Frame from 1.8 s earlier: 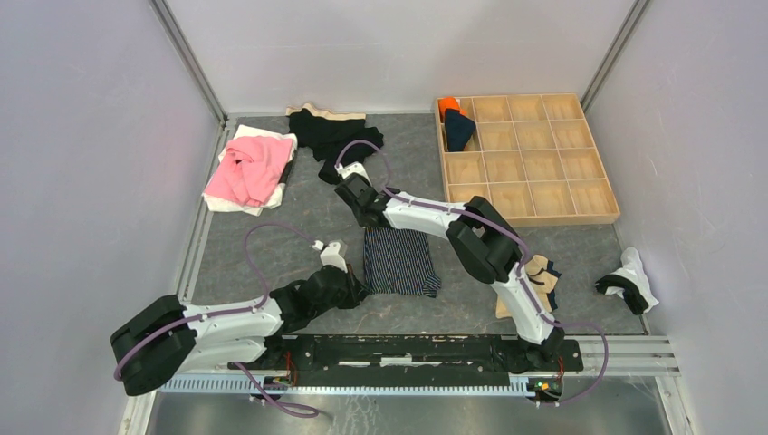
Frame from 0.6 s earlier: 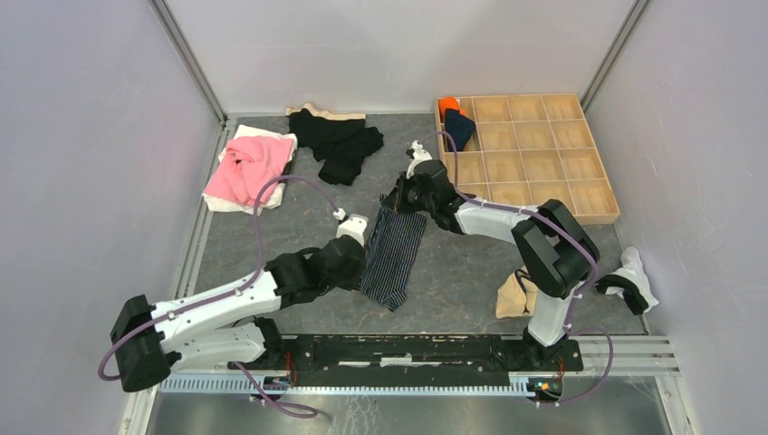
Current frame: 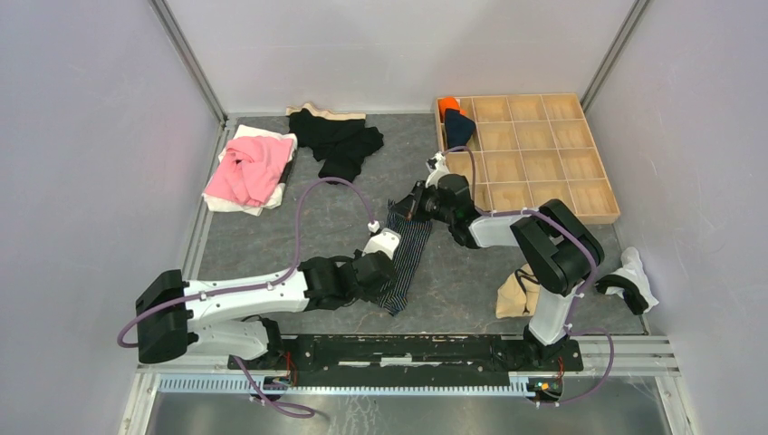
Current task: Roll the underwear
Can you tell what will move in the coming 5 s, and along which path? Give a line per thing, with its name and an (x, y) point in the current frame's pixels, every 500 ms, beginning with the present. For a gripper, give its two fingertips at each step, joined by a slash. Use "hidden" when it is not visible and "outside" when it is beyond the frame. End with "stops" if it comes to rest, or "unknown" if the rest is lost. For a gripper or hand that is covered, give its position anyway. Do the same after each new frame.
robot's left gripper: (374, 281)/(374, 281) (355, 266)/(355, 266) (347, 261)/(347, 261) (362, 273)/(362, 273) (376, 288)/(376, 288) (382, 298)/(382, 298) (382, 298)/(383, 298) (374, 291)/(389, 302) (381, 278)/(393, 284) (375, 280)/(384, 283) (374, 283)/(382, 286)
robot's right gripper: (392, 207)/(392, 207) (389, 198)/(389, 198) (393, 202)/(393, 202) (403, 216)/(403, 216) (413, 222)/(413, 222) (418, 227)/(418, 227) (423, 224)/(427, 224) (427, 221)/(439, 218) (403, 204)/(421, 195) (397, 218)/(410, 209) (411, 217)/(420, 212)

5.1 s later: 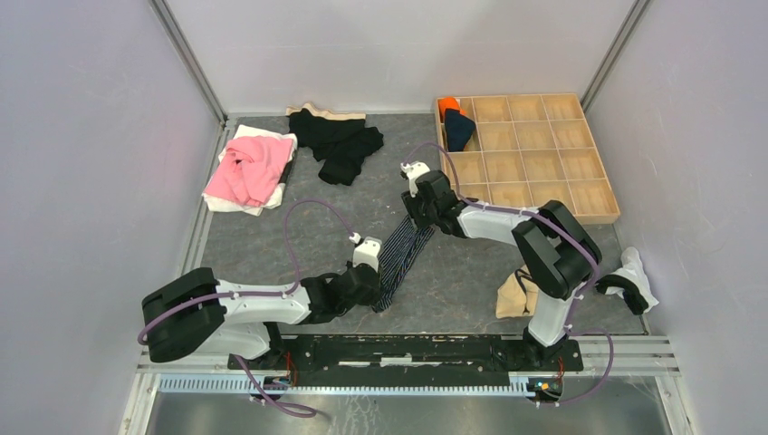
robot's left gripper: (374, 283)/(382, 285) (354, 275)/(368, 278) (368, 256)/(371, 256) (390, 302)/(390, 302) (387, 301)/(387, 301) (363, 275)/(363, 275) (366, 251)/(366, 251) (355, 253)/(355, 253) (369, 238)/(369, 238) (349, 246)/(353, 245) (345, 259)/(366, 257)
robot's right gripper: (412, 216)/(421, 212) (425, 230)/(437, 224) (411, 214)/(423, 207) (412, 220)/(412, 220) (420, 227)/(420, 227) (426, 250)/(426, 250) (420, 283)/(420, 283) (426, 283)/(426, 283) (408, 296)/(408, 296) (429, 272)/(435, 267) (424, 250)/(447, 229)

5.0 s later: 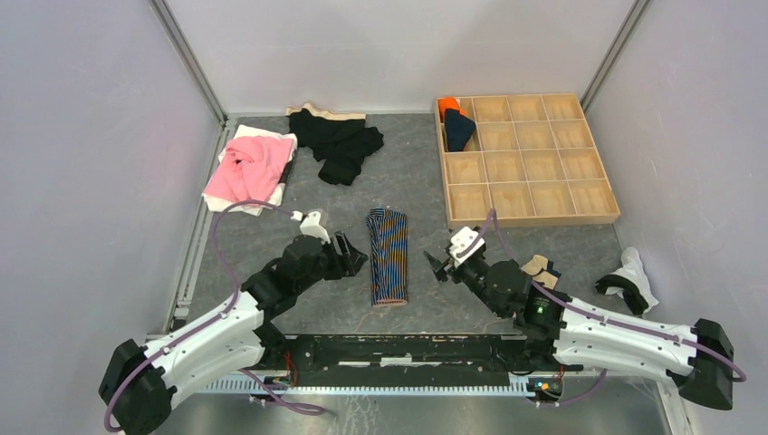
robot's left gripper: (345, 258)/(365, 256) (350, 269)/(372, 267) (361, 289)/(383, 287) (368, 287)/(384, 286) (375, 286)/(379, 286) (379, 286)/(379, 286) (380, 285)/(380, 285) (380, 285)/(380, 285) (380, 284)/(380, 284) (366, 276)/(367, 275) (356, 273)/(356, 273)
robot's right gripper: (424, 251)/(447, 230) (427, 252)/(455, 222) (422, 268)/(439, 235) (419, 281)/(427, 247) (416, 302)/(411, 271) (415, 311)/(405, 286) (408, 303)/(399, 282) (400, 299)/(392, 281) (399, 295)/(398, 292) (399, 300)/(399, 300) (387, 299)/(387, 299)

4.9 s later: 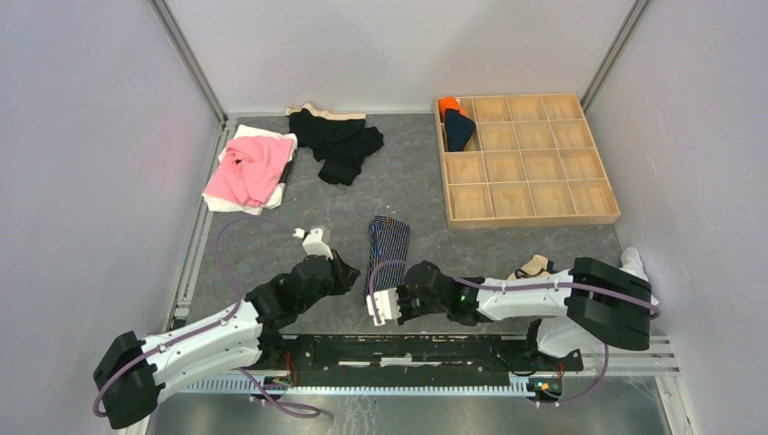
robot's left gripper: (357, 271)/(357, 271) (358, 275)/(358, 275) (366, 278)/(366, 278) (376, 285)/(376, 285) (381, 288)/(381, 288) (377, 287)/(377, 287) (375, 278)/(375, 278) (375, 280)/(375, 280) (377, 278)/(377, 278) stops
robot's right gripper: (387, 301)/(387, 301) (388, 299)/(388, 299) (386, 293)/(386, 293) (387, 289)/(387, 289) (387, 289)/(387, 289) (387, 289)/(387, 289) (387, 288)/(387, 288) (387, 288)/(387, 288) (388, 288)/(389, 286) (391, 287)/(397, 278) (409, 276)/(420, 259)

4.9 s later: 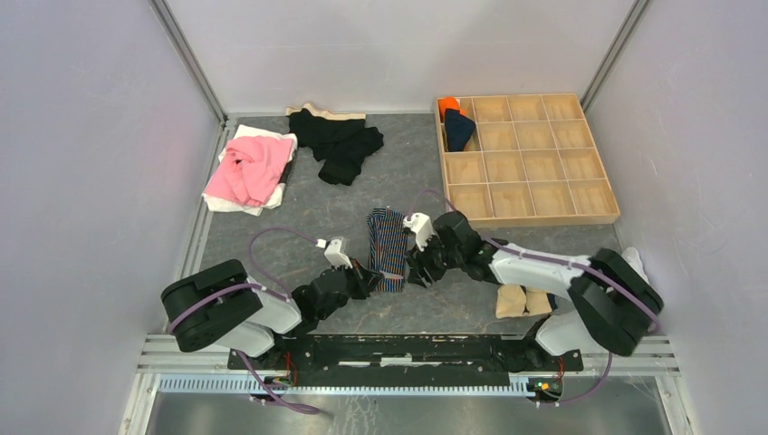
navy striped underwear: (386, 250) (387, 249) (389, 247) (389, 246) (389, 246) (386, 251) (385, 255) (382, 264) stops
robot's left gripper: (382, 274)/(382, 274) (382, 274)/(382, 274) (385, 272)/(385, 272) (386, 272)/(386, 272) (386, 271)/(386, 271) (377, 275)/(377, 275) (357, 271)/(357, 271) (359, 272)/(359, 272) (365, 277)/(365, 277) (372, 280)/(372, 280) (378, 281)/(378, 281)
robot's right gripper: (408, 279)/(418, 265) (393, 299)/(393, 269) (399, 303)/(392, 280) (396, 290)/(392, 277) (395, 282)/(395, 282) (389, 288)/(389, 288) (383, 291)/(383, 291) (380, 295)/(380, 295) (385, 296)/(385, 296) (388, 288)/(388, 288) (389, 284)/(389, 284)

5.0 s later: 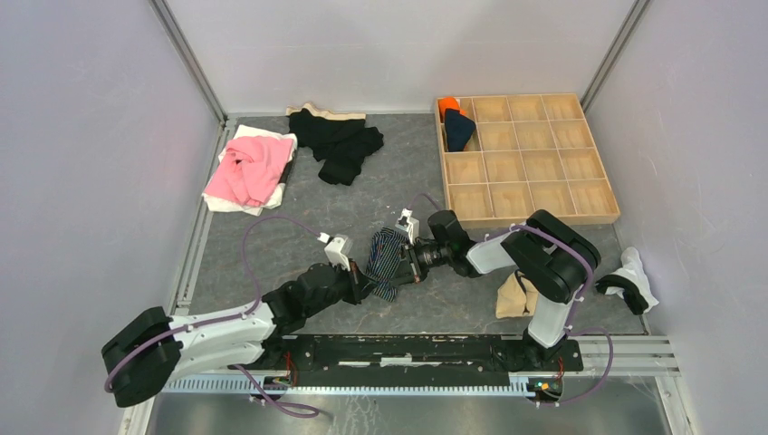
navy striped underwear: (386, 264) (385, 263) (383, 262) (382, 261) (382, 260) (383, 256) (384, 254) (382, 254) (380, 255) (375, 266) (372, 274)
robot's left gripper: (379, 281)/(379, 281) (379, 276)/(379, 276) (376, 275)/(376, 275) (374, 274)/(374, 274) (374, 274)/(374, 274) (377, 273)/(377, 273) (379, 271)/(379, 271) (379, 270)/(379, 270) (361, 266)/(361, 266) (347, 273)/(347, 273) (354, 277)/(354, 277)
robot's right gripper: (389, 284)/(389, 284) (390, 282)/(390, 282) (389, 280)/(391, 278) (397, 264)/(406, 253) (390, 293)/(393, 265) (387, 305)/(382, 281) (385, 293)/(381, 278) (385, 282)/(385, 282) (383, 282)/(383, 282) (375, 291)/(375, 291) (377, 298)/(377, 298)

